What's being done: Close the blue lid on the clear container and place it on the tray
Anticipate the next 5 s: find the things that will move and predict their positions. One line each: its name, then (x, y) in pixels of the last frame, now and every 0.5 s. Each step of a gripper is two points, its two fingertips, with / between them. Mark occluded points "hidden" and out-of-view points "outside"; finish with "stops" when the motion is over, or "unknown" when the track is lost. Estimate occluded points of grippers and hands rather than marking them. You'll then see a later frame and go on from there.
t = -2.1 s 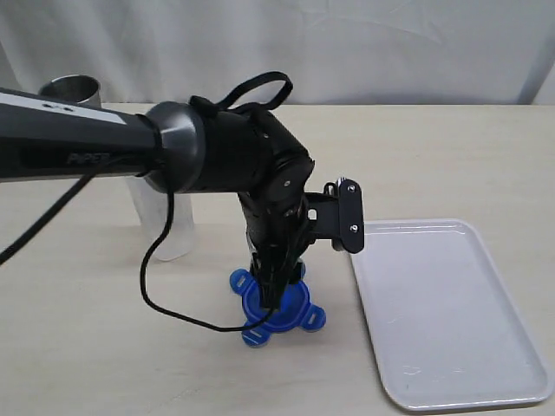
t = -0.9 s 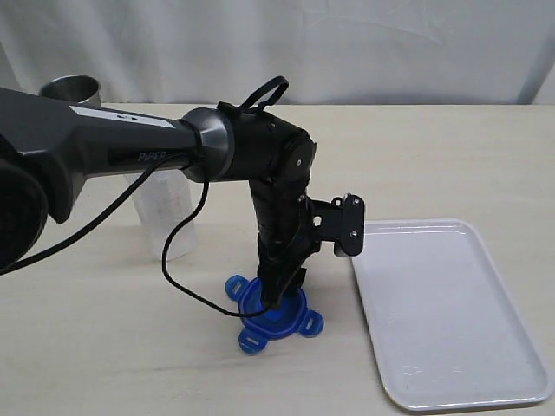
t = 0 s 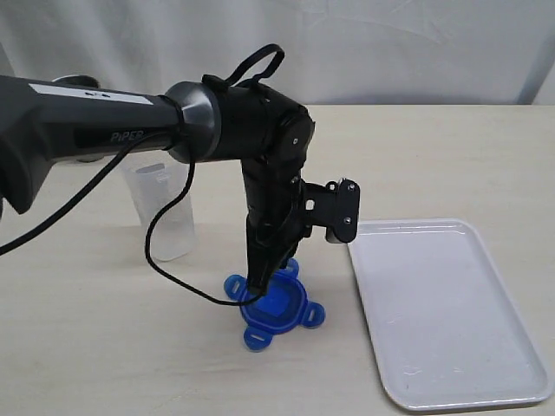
blue lid: (274, 303) (274, 303) (274, 303) (282, 309) (293, 274) (299, 255) (303, 253) (302, 234) (312, 214) (315, 209) (315, 209)
left gripper: (257, 294)/(276, 263) (269, 298)/(280, 277) (265, 303)/(276, 288) (271, 304)/(278, 294) (274, 272)/(280, 263) (276, 257)/(282, 248) (278, 260)/(284, 250) (276, 250)/(284, 236) (286, 235)/(293, 217) (289, 231)/(295, 211) (289, 231)/(295, 211)
right gripper: outside outside outside outside outside outside outside outside outside (455, 245)/(456, 226) (370, 215)/(371, 199)

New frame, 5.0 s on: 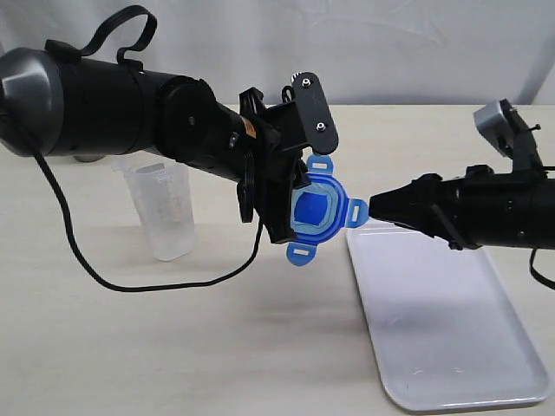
blue lid: (315, 209) (314, 209) (286, 225) (233, 271) (229, 282) (229, 283) (229, 283) (229, 283) (229, 282) (226, 274) (217, 265)
left gripper: (289, 231)/(295, 211) (289, 231)/(295, 211) (290, 234)/(299, 200) (282, 256)/(297, 204) (233, 296)/(240, 261) (197, 308)/(192, 271) (194, 307)/(186, 269) (197, 305)/(188, 266) (199, 303)/(190, 265) (199, 295)/(191, 266) (195, 280)/(190, 268)
right gripper: (370, 215)/(371, 199) (346, 221)/(348, 205) (332, 225)/(334, 211) (332, 222)/(334, 208) (320, 233)/(319, 220) (317, 241)/(314, 228) stops

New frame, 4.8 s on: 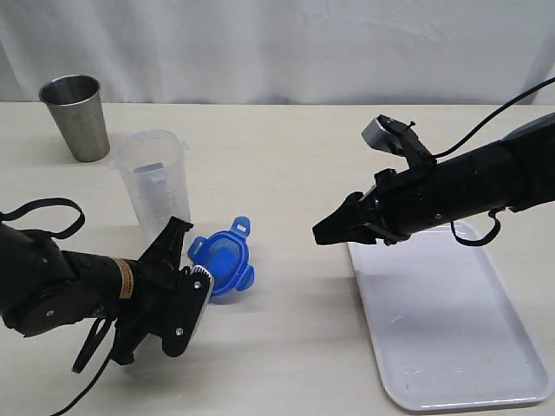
blue lid: (219, 263) (212, 268) (238, 283) (235, 205) (179, 102) (143, 59) (201, 90) (187, 99) (167, 109) (171, 121) (172, 123)
left gripper: (199, 286)/(193, 270) (189, 271)/(186, 264) (211, 284)/(209, 276) (196, 213)/(194, 203) (154, 119)/(153, 105) (143, 77)/(142, 58) (193, 105)/(191, 90) (170, 111)/(169, 98) (142, 119)/(141, 107) (140, 132)/(139, 120) (146, 134)/(145, 123)
right gripper: (317, 243)/(314, 229) (317, 243)/(314, 229) (316, 242)/(314, 228) (319, 217)/(316, 202) (323, 180)/(321, 163) stops

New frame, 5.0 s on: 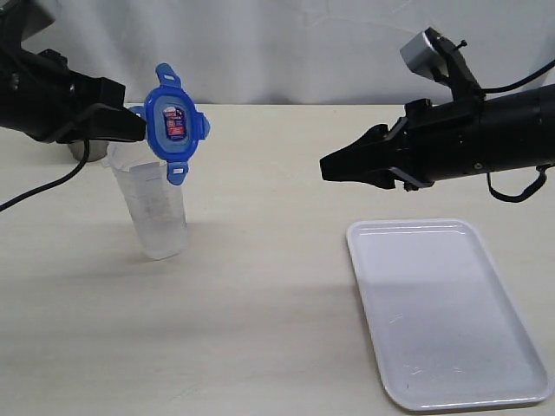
blue lid: (172, 123) (171, 127) (179, 114) (162, 112) (149, 118) (147, 121) (145, 124) (144, 126) (143, 127) stops
left gripper: (146, 134)/(145, 123) (153, 138)/(153, 126) (162, 126)/(162, 113) (139, 124)/(139, 110) (118, 130)/(118, 117) (110, 135)/(110, 122) (104, 139)/(104, 127) (102, 140)/(102, 128) (101, 140)/(101, 128) stops
right gripper: (323, 179)/(321, 161) (323, 179)/(321, 161) (323, 179)/(321, 161) (323, 179)/(321, 161) (323, 178)/(320, 160) (321, 175)/(318, 158) (303, 169)/(300, 151) (221, 148)/(216, 127) (151, 128)/(144, 104) (127, 114)/(121, 89) (112, 125)/(107, 105)

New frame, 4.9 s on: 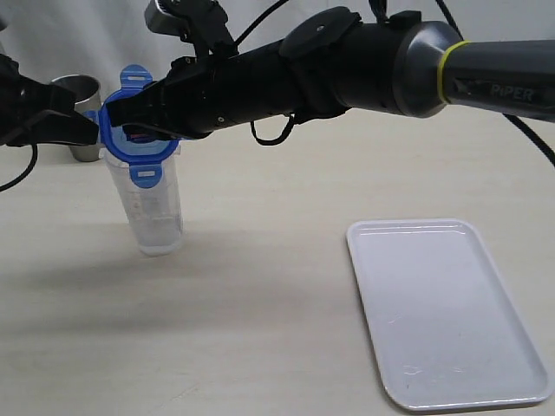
blue lid: (140, 126) (138, 126) (135, 128) (132, 131) (130, 135) stops
left gripper: (98, 140)/(98, 127) (96, 140)/(96, 127) (97, 141)/(97, 128) (97, 142)/(97, 130) (105, 141)/(106, 128) (86, 129)/(88, 116) (75, 132)/(77, 119) (75, 179)/(81, 164) (74, 194)/(80, 180) (71, 191)/(76, 177) (72, 186)/(76, 172)
right gripper: (112, 125)/(107, 105) (114, 126)/(109, 106) (118, 129)/(113, 110) (121, 131)/(116, 114) (121, 133)/(117, 114) (127, 92)/(122, 71) (173, 70)/(168, 49) (232, 82)/(228, 63) (210, 79)/(206, 61) (188, 84)/(185, 67) (171, 105)/(167, 89)

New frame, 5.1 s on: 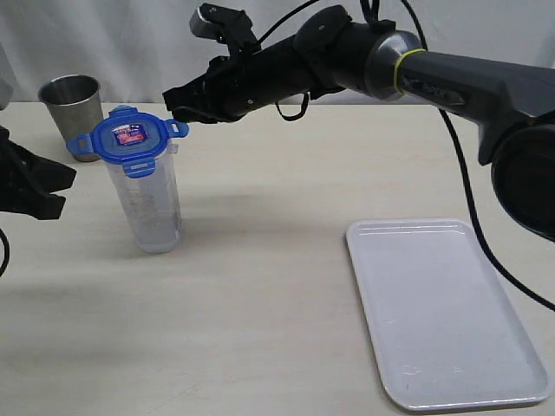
left gripper: (72, 185)/(76, 171) (70, 174)/(75, 161) (76, 172)/(80, 159) (69, 156)/(67, 138) (78, 138)/(78, 122) (80, 136)/(81, 119) (83, 133)/(84, 117) (87, 163)/(91, 148) (105, 190)/(112, 175) (92, 182)/(98, 168) (81, 169)/(87, 155)
right gripper: (167, 109)/(164, 94) (166, 124)/(160, 109) (170, 134)/(164, 120) (184, 132)/(177, 117) (194, 130)/(186, 115) (195, 121)/(187, 106) (196, 113)/(188, 98) (199, 107)/(191, 92) (200, 107)/(192, 92) stops

